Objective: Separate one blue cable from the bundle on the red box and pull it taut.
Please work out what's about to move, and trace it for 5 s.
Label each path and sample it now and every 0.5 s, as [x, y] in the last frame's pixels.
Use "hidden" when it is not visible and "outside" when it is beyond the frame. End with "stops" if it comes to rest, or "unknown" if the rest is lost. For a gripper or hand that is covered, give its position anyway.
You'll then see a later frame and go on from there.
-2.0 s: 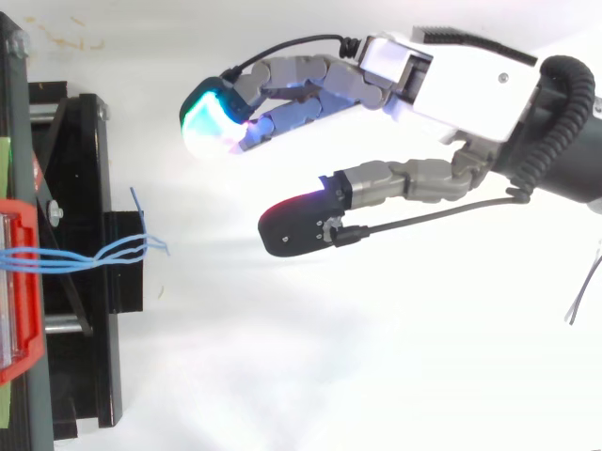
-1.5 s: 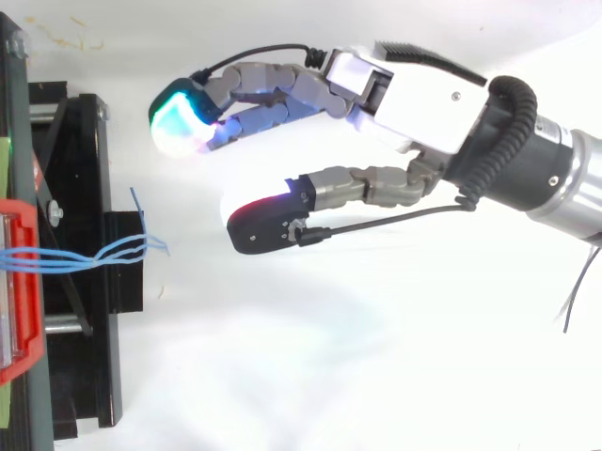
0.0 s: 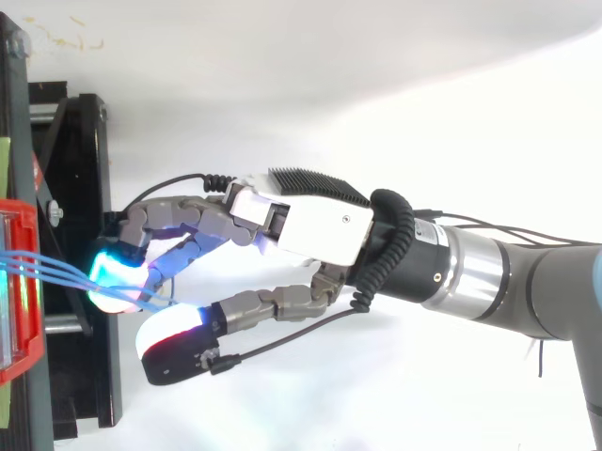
single blue cable: [89, 285] [99, 287] [110, 297] [126, 264] [131, 242] [128, 263] [130, 262] [141, 257] [139, 254] [141, 258] [137, 274]
bundle of blue cables: [92, 285] [101, 286] [112, 296] [122, 262] [123, 241] [120, 259] [122, 258] [128, 252] [128, 248] [126, 252] [124, 269]
robot's hand: [170, 321] [176, 318] [190, 333] [187, 292] [192, 278] [162, 305] [152, 296] [147, 293] [141, 292] [143, 292] [151, 299]

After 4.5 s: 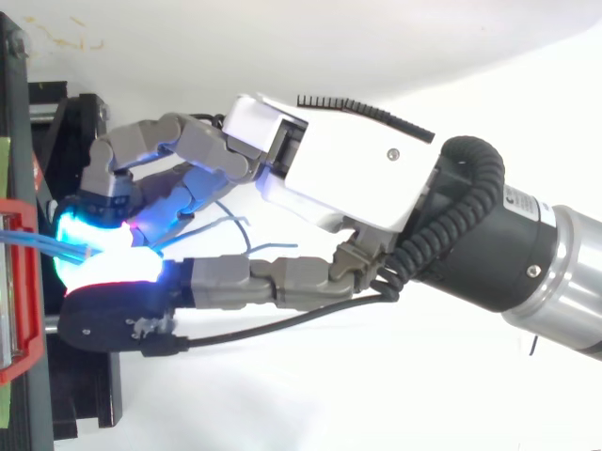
single blue cable: [141, 258] [137, 274] [137, 267] [137, 271] [137, 270] [137, 274] [137, 278] [136, 285] [135, 292] stops
bundle of blue cables: [126, 252] [124, 269] [128, 262] [125, 269] [122, 274] [122, 284] [122, 292] [121, 294] stops
robot's hand: [143, 292] [151, 299] [153, 297] [156, 300] [155, 296] [157, 301] [159, 299] [158, 298] [161, 301] stops

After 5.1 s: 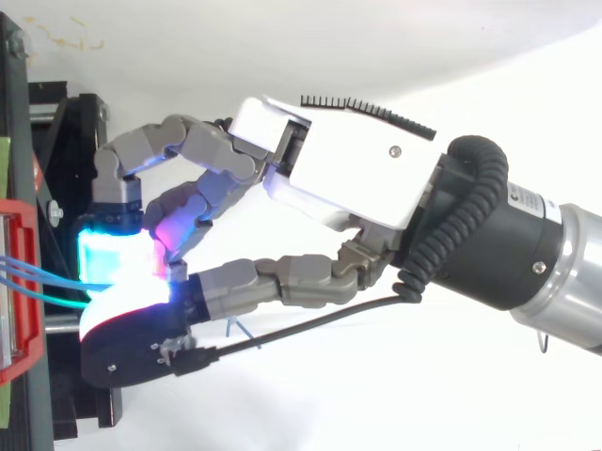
single blue cable: [135, 292] [139, 284] [138, 272] [136, 269] [133, 273] [130, 277] [128, 289] [127, 298] [128, 285] [133, 275] [140, 271]
bundle of blue cables: [120, 298] [122, 291] [120, 283] [118, 280] [116, 279] [115, 278] [114, 285] [113, 290] [112, 285] [114, 283] [118, 283]

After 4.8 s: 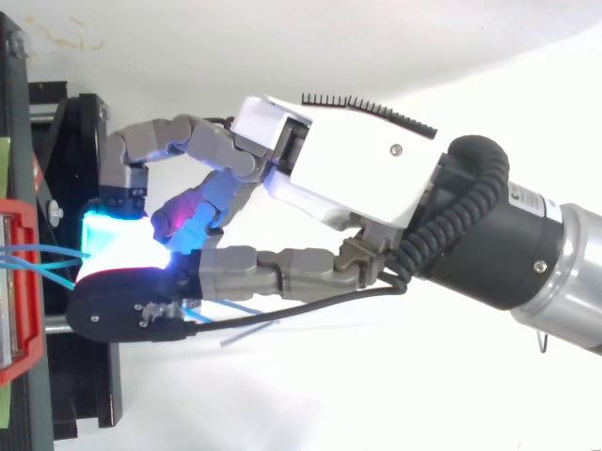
single blue cable: [141, 271] [137, 271] [140, 274] [146, 283] [148, 294] [147, 301] [145, 298] [150, 298] [173, 302] [179, 299] [181, 300]
bundle of blue cables: [119, 284] [117, 283] [118, 280] [122, 278] [119, 279] [113, 281] [60, 223] [85, 232] [66, 214] [89, 228] [79, 219]
robot's hand: [175, 302] [176, 301] [201, 305] [215, 311] [216, 317] [226, 323] [180, 284] [201, 296] [292, 308] [315, 320] [315, 327]

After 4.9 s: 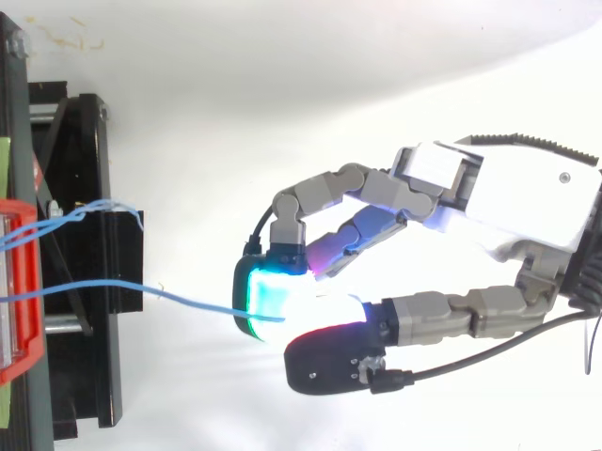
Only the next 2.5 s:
bundle of blue cables: [75, 216] [96, 230] [80, 212] [89, 223] stops

